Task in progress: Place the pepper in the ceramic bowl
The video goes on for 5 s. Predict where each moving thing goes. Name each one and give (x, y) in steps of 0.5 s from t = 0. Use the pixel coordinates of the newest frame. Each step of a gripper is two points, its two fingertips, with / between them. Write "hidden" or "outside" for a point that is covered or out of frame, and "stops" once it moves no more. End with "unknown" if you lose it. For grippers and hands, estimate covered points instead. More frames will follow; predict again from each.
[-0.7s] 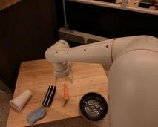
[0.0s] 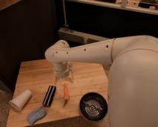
robot's right gripper: (56, 82)/(72, 81) (56, 82)/(72, 81) (56, 82)/(72, 81) (56, 82)/(72, 81) (56, 82)/(72, 81) (56, 82)/(72, 81) (56, 82)/(72, 81) (56, 87)/(70, 85) (57, 92)/(71, 90) (61, 95)/(70, 93) (63, 95)/(64, 95)

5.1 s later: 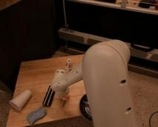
orange pepper with green stem: (65, 94) (66, 93) (67, 91) (71, 90) (78, 91) (93, 99) (108, 108) (114, 115) (105, 113) (100, 109) (97, 104)
black ceramic bowl with white spiral: (94, 107) (94, 107) (94, 107) (94, 107) (94, 107) (94, 107) (94, 107) (94, 107) (88, 103) (85, 101) (84, 100)
robot's right gripper: (64, 95)/(65, 95) (63, 95)/(64, 95) (65, 92)/(66, 92) (67, 90)/(69, 90) (74, 89)/(75, 89) (88, 92)/(90, 92) (109, 104)/(110, 104) (114, 117)/(115, 117) (102, 114)/(103, 114) (98, 108)/(99, 108) (92, 104)/(94, 104)

